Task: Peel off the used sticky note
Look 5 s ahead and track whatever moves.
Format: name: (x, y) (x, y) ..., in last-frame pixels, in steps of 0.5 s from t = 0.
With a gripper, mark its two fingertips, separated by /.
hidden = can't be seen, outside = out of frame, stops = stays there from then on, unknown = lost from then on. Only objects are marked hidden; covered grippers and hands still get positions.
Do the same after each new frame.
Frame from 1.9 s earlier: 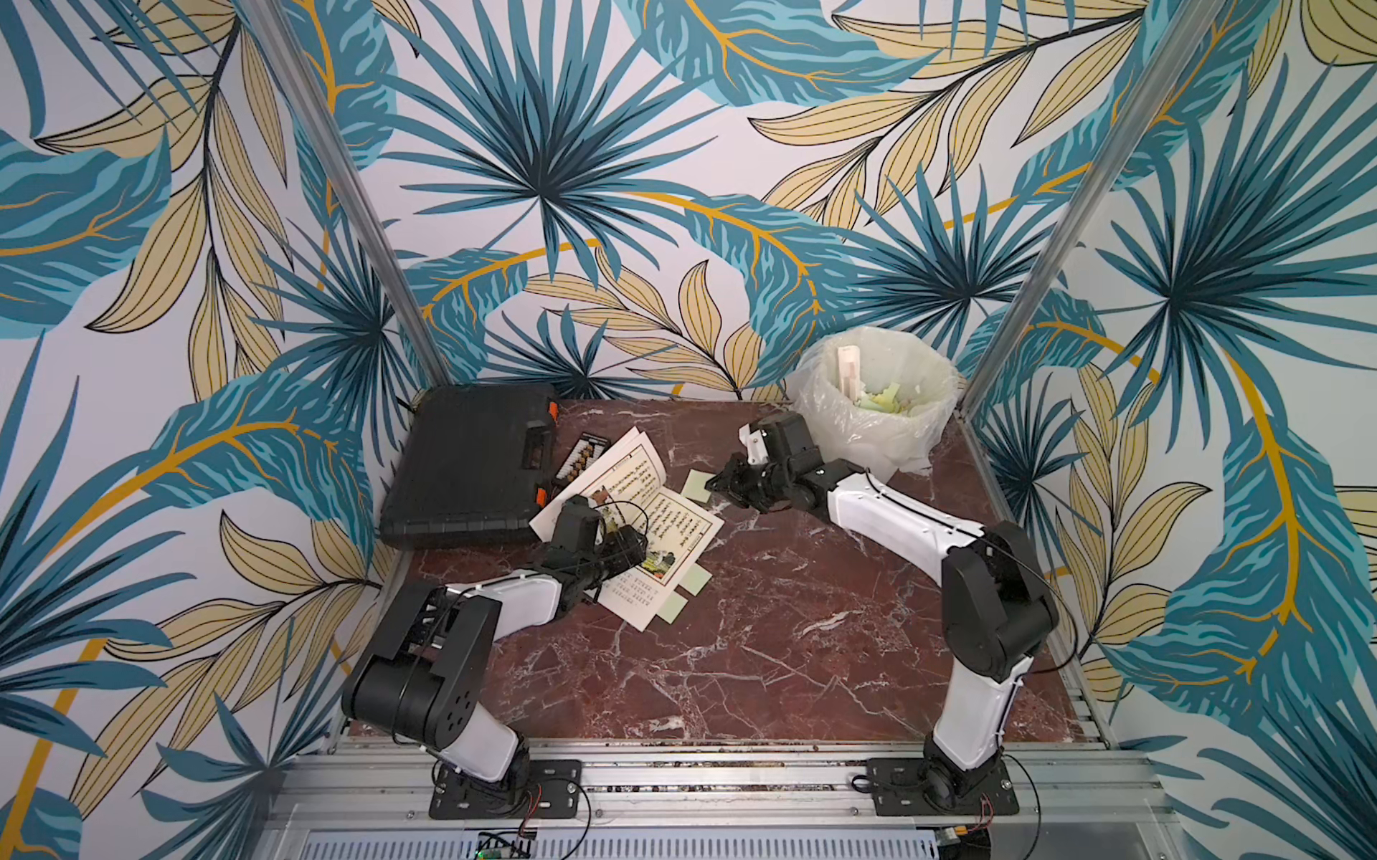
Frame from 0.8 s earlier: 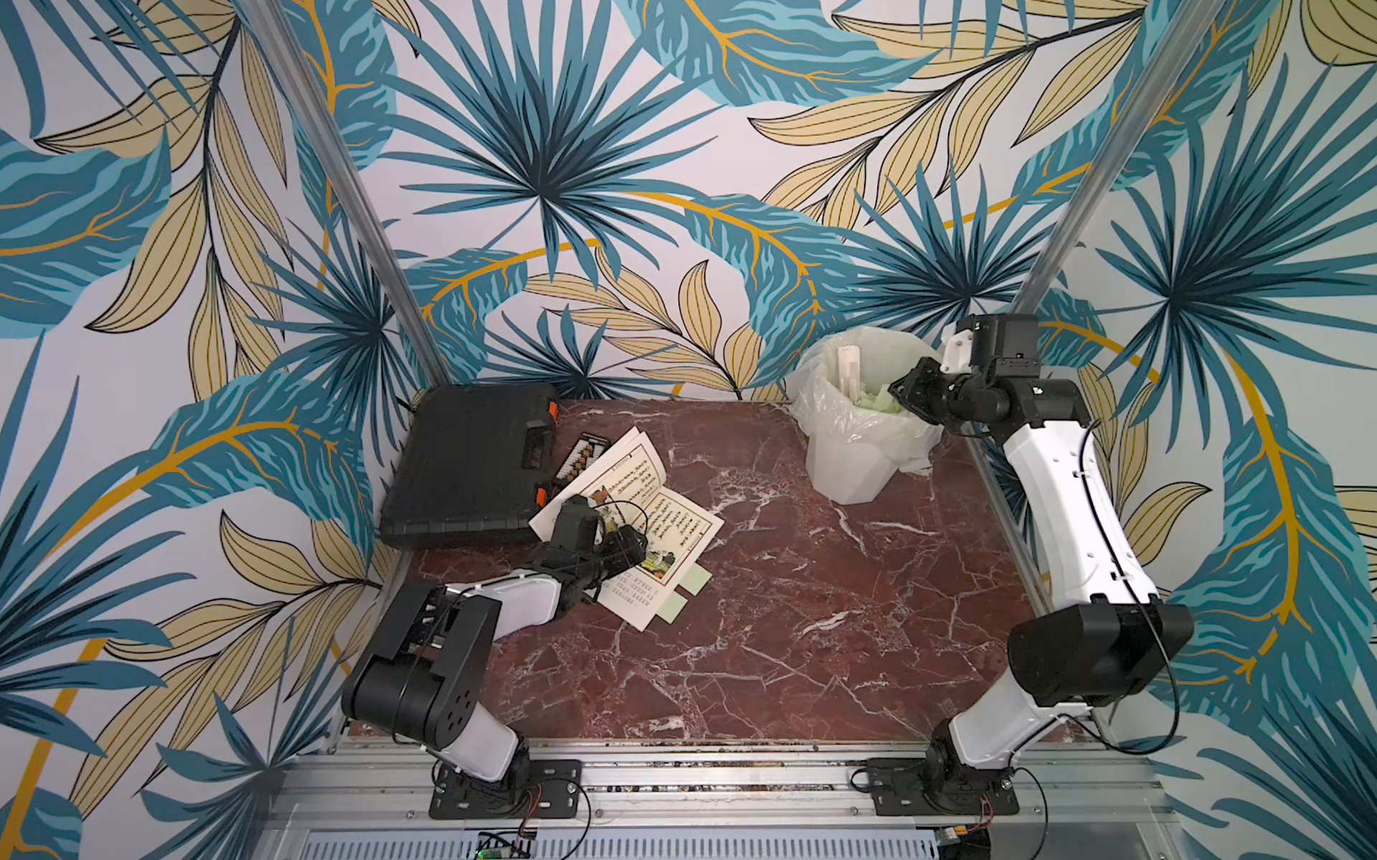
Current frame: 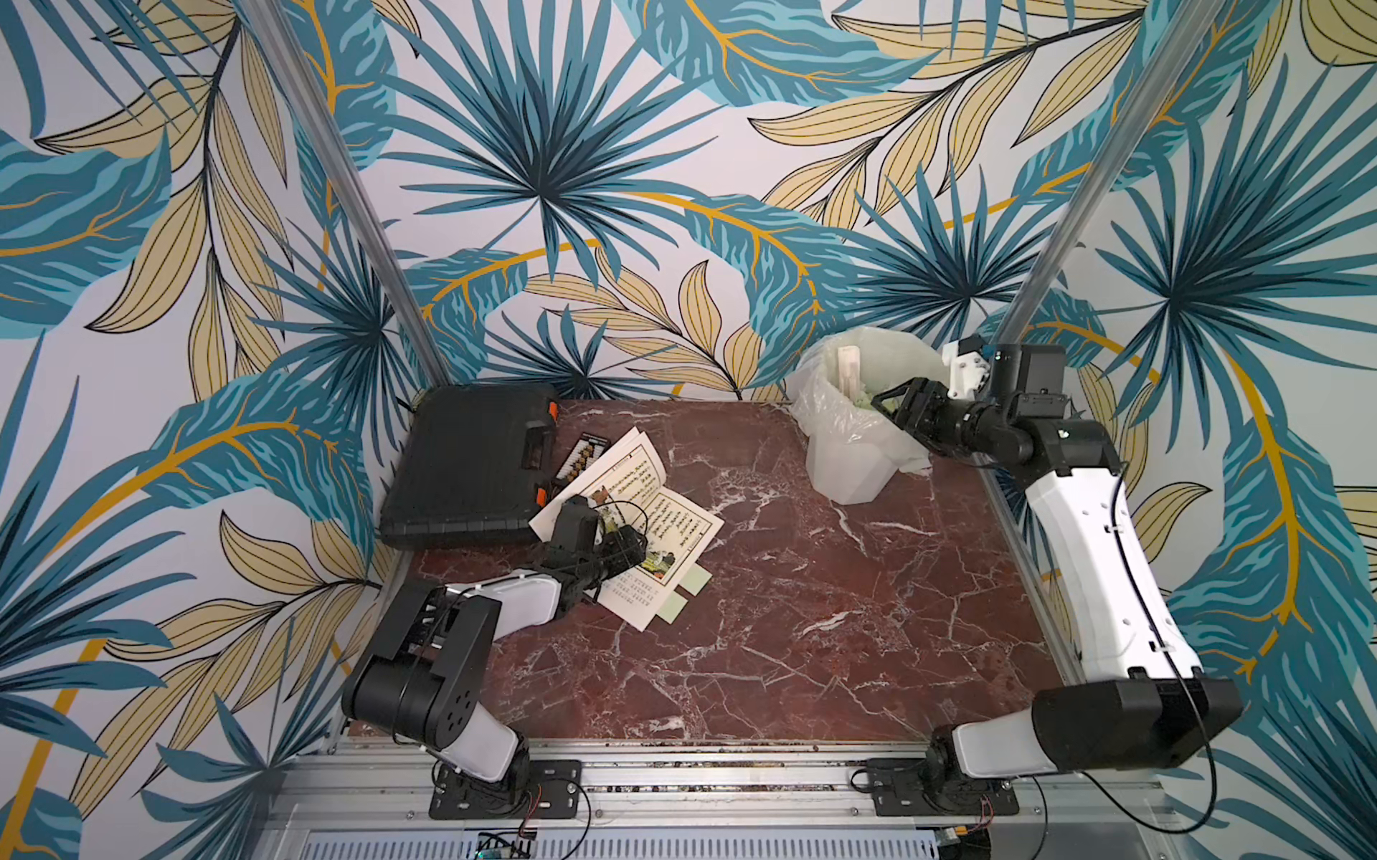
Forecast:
picture book: (626, 529) (626, 529) (626, 529) (626, 529) (626, 529) (627, 529) (633, 532) (641, 537) (649, 548) stops
robot's left gripper: (611, 559)/(644, 541) (611, 559)/(645, 541) (611, 559)/(644, 540) (611, 559)/(644, 540) (611, 559)/(644, 540) (609, 563)/(643, 544) (606, 558)/(647, 541) (608, 558)/(654, 555) (617, 559)/(669, 567) (620, 573)/(675, 591) (623, 581)/(673, 604)
robot's right gripper: (873, 401)/(898, 419) (752, 513)/(770, 529) (702, 582)/(720, 597) (688, 579)/(701, 592) (684, 571)/(693, 581) (690, 577)/(691, 577) stops

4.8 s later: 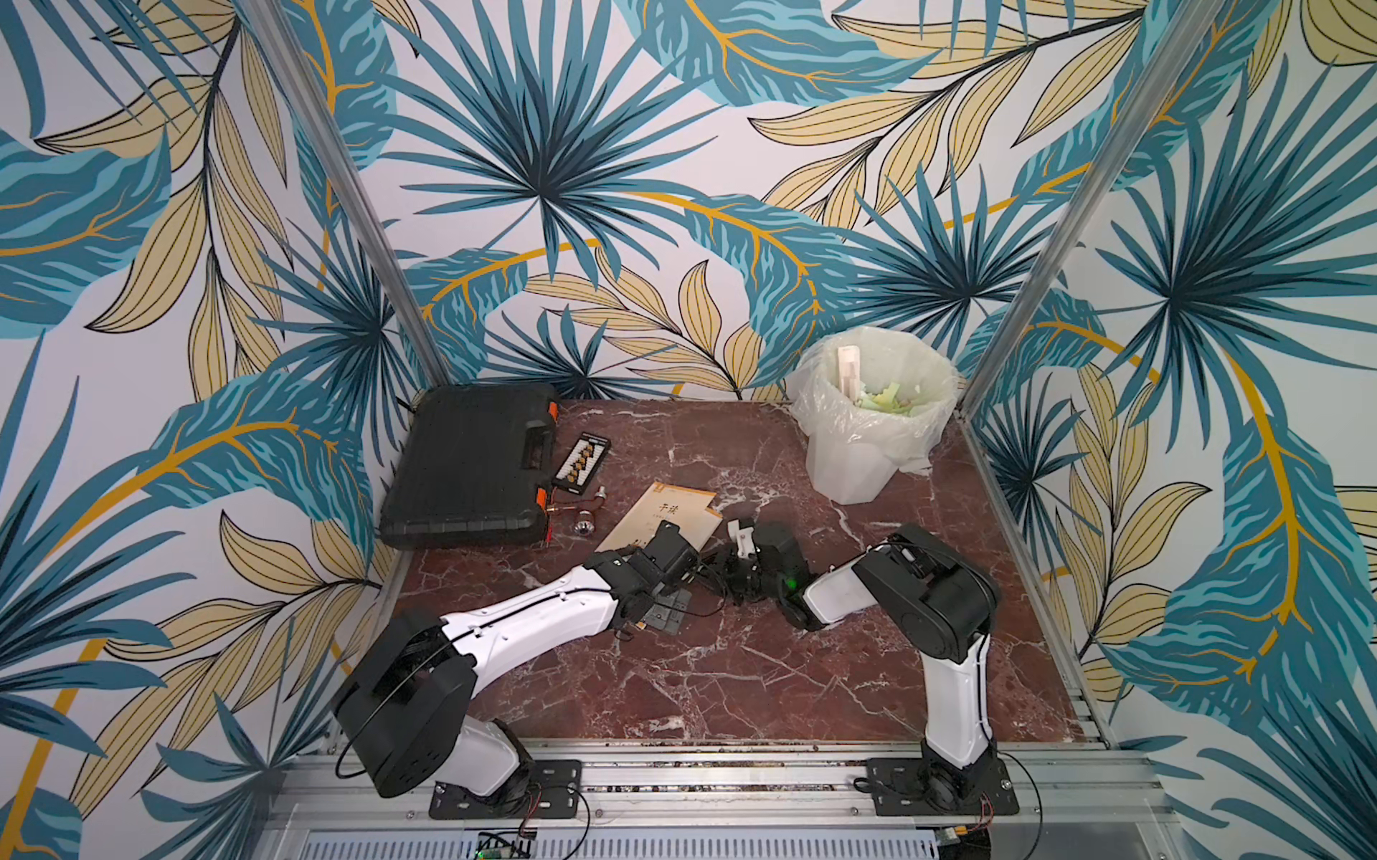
robot's left gripper: (620, 585)/(671, 607) (633, 567)/(682, 591) (633, 565)/(679, 591) (626, 563)/(672, 588) (627, 563)/(667, 585) (635, 566)/(660, 579) (636, 566)/(657, 577) (626, 558)/(667, 580) stops

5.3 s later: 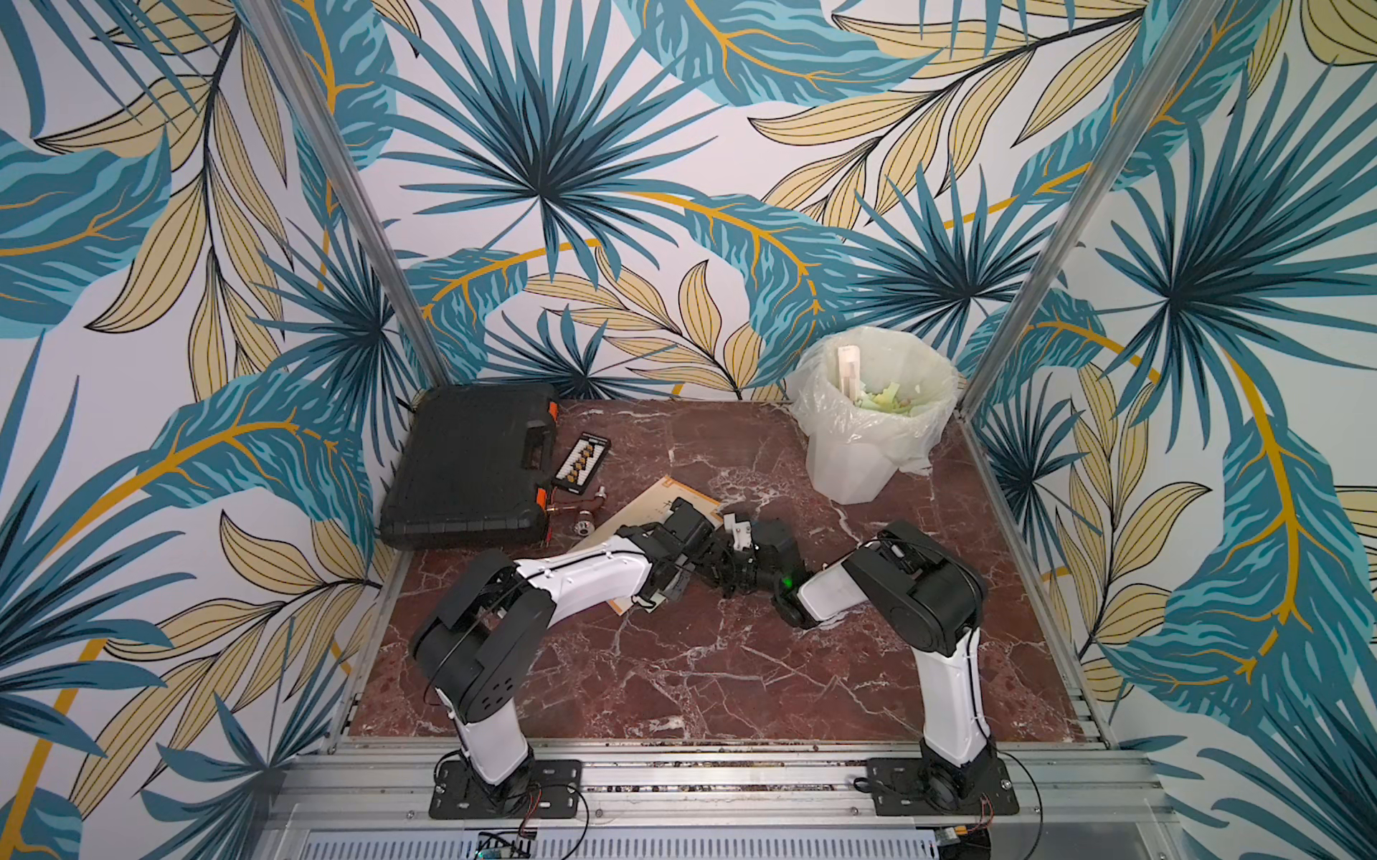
picture book: (641, 544) (641, 544) (639, 542) (639, 542) (639, 542) (637, 541) (633, 539) (628, 536) (623, 533) stops
green sticky note: hidden (648, 602) (646, 600) (646, 600) (646, 600) (642, 598) (634, 595) (628, 593) (624, 590) (625, 586) (629, 579)
robot's left gripper: (622, 548)/(668, 573) (624, 554)/(665, 576) (623, 553)/(662, 573) (620, 548)/(662, 569) (619, 548)/(662, 569) (619, 548)/(661, 568) (627, 552)/(648, 562) (630, 555)/(638, 558) (632, 552)/(632, 552) stops
robot's right gripper: (679, 556)/(679, 557) (678, 555)/(679, 556) (678, 555)/(679, 556) (678, 554)/(678, 555) (677, 553)/(678, 554) (677, 553)/(678, 554) (676, 550)/(676, 550) (674, 548)/(675, 549) (670, 540)/(670, 541) (676, 527)/(678, 534) (693, 517)/(696, 525)

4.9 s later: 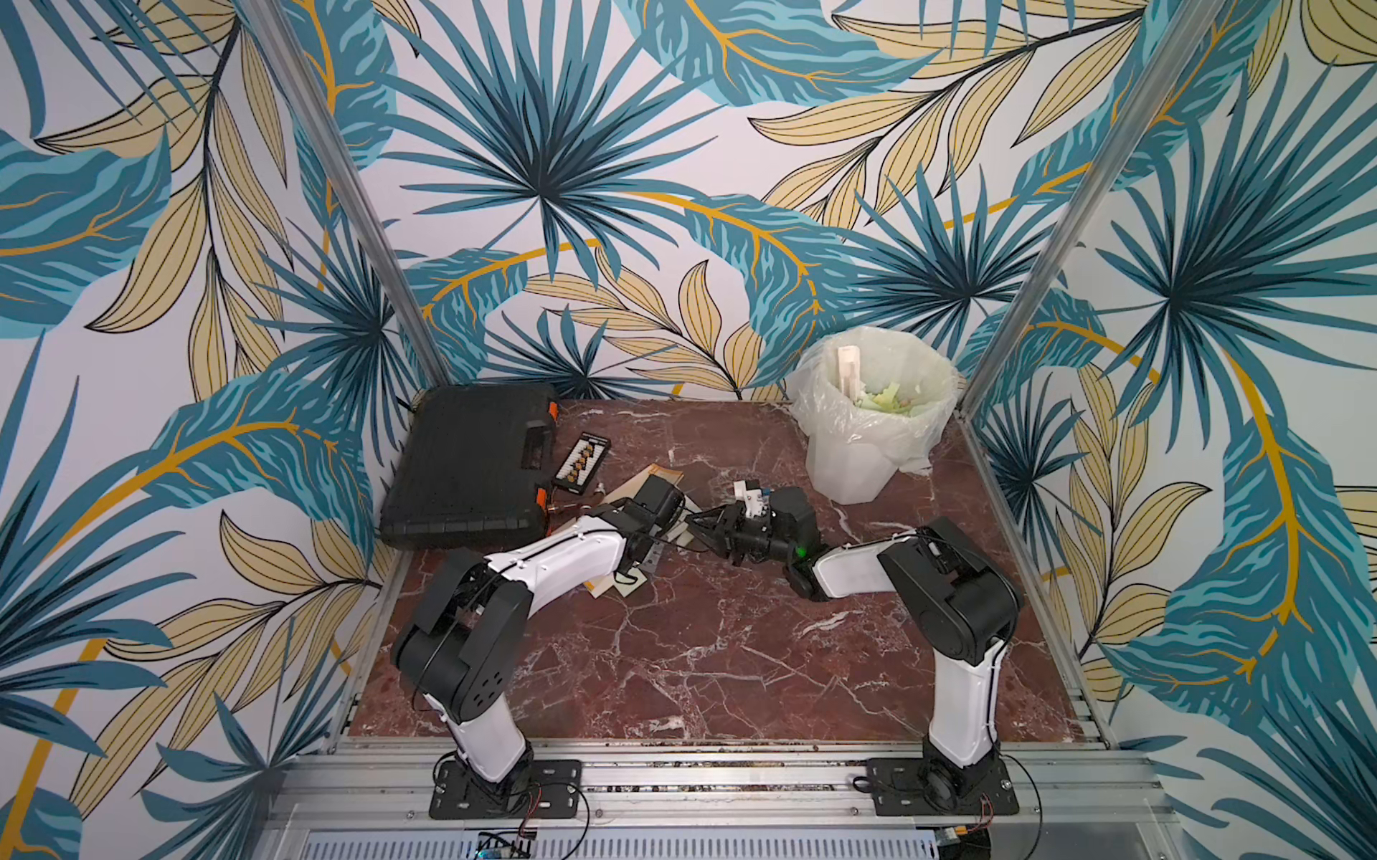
picture book: (617, 529) (617, 518) (616, 513) (612, 507) (606, 499) (603, 498) (609, 512) (619, 516) (638, 519) stops
green sticky note: (682, 531) (697, 545) (704, 550) stops
green sticky note: hidden hidden (622, 514) (619, 510) (620, 505) hidden hidden hidden hidden (663, 522) hidden
green sticky note: (628, 580) (634, 571) (638, 561) (639, 554) (643, 550) (654, 554) (684, 551) stops
robot's left gripper: (630, 544)/(631, 544) (624, 526)/(625, 526) (615, 499)/(616, 499) (605, 498)/(606, 498) (585, 477)/(586, 477) (557, 468)/(558, 468) (547, 492)/(547, 492) (551, 515)/(556, 514) (563, 512)/(590, 507) (599, 521)/(649, 526) (610, 534)/(655, 547)
robot's right gripper: (686, 518)/(689, 526) (716, 490)/(718, 498) (702, 512)/(709, 520) (659, 503)/(670, 513) (595, 484)/(606, 490) (608, 511)/(618, 516) (652, 528)/(664, 531) (674, 528)/(686, 531) (665, 519)/(678, 520) (646, 509)/(660, 510) (644, 507)/(657, 508)

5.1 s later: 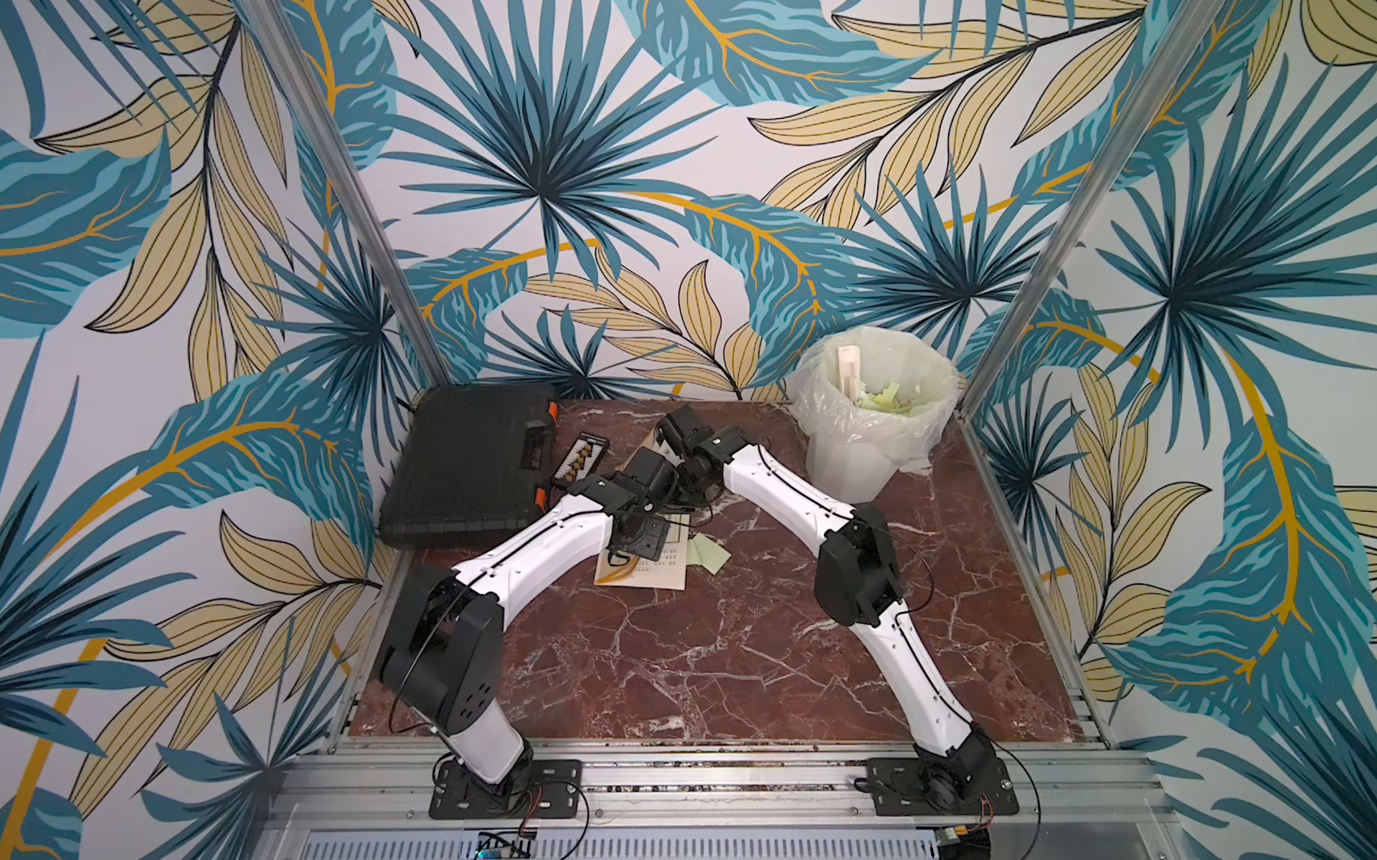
green sticky note: hidden hidden (656, 522) (656, 519) (656, 518) (656, 516) (678, 494) (704, 466) (795, 388) (858, 394) (870, 401)
robot's left gripper: (614, 531)/(653, 542) (630, 532)/(631, 533) stops
robot's right gripper: (644, 509)/(658, 510) (643, 514)/(658, 515) (666, 526)/(684, 534) (660, 511)/(678, 521) (650, 514)/(667, 524) (642, 520)/(648, 525) (650, 525)/(651, 526) (686, 485)/(687, 486) (804, 381)/(804, 381) (877, 390)/(893, 396) (896, 349)/(934, 361)

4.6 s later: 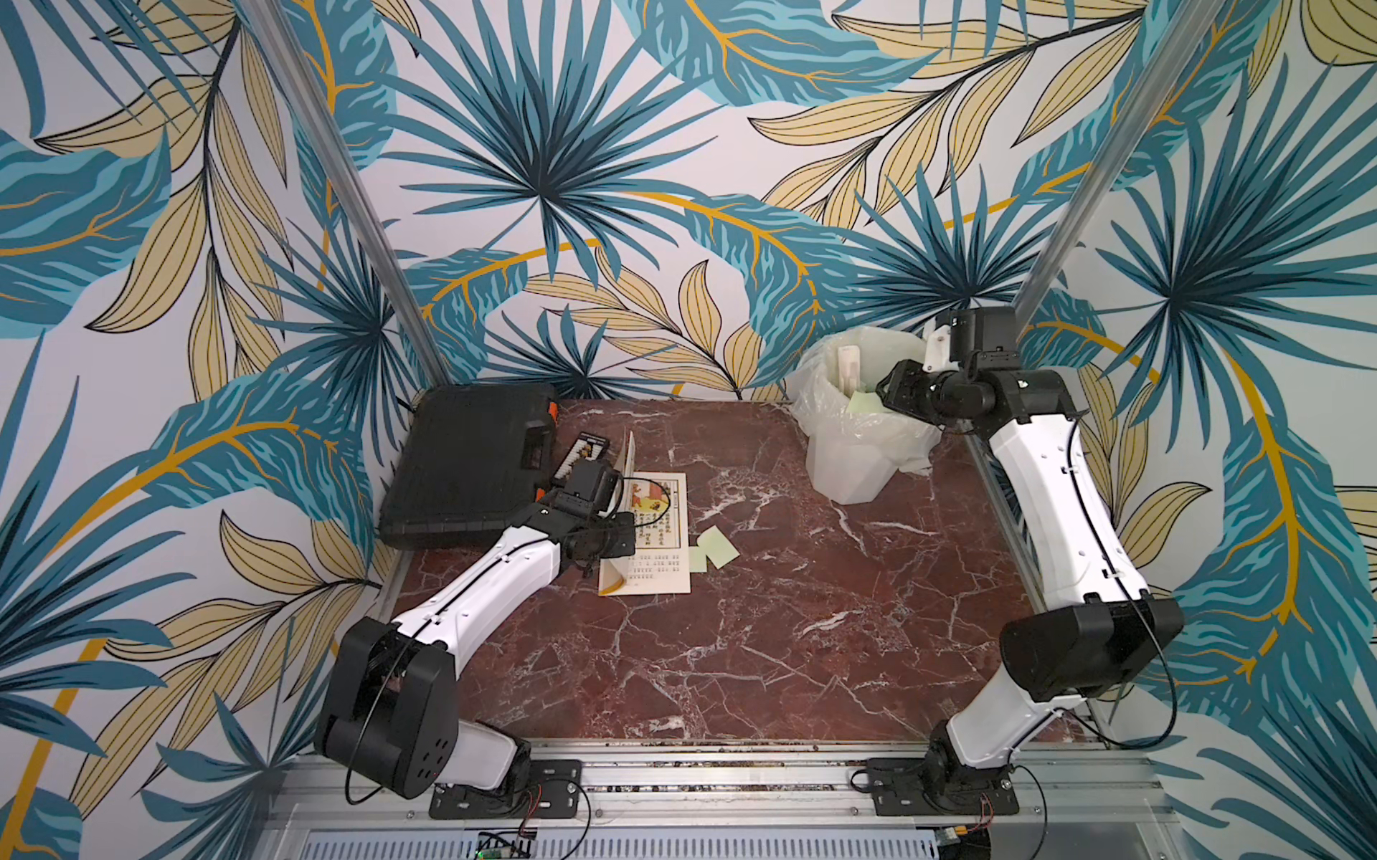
green sticky note: (716, 546) (716, 546) (716, 546) (716, 546) (716, 545) (716, 543) (722, 543) (724, 543) (723, 540) (738, 525) hidden
robot's right gripper: (879, 388)/(901, 396) (894, 350)/(931, 361) (810, 430)/(836, 442) (727, 524)/(758, 522) (709, 561)/(740, 549) (730, 558)/(731, 558) (722, 518)/(745, 509) (699, 543)/(738, 527) (713, 543)/(732, 537) (737, 528)/(738, 527) (784, 386)/(786, 385)

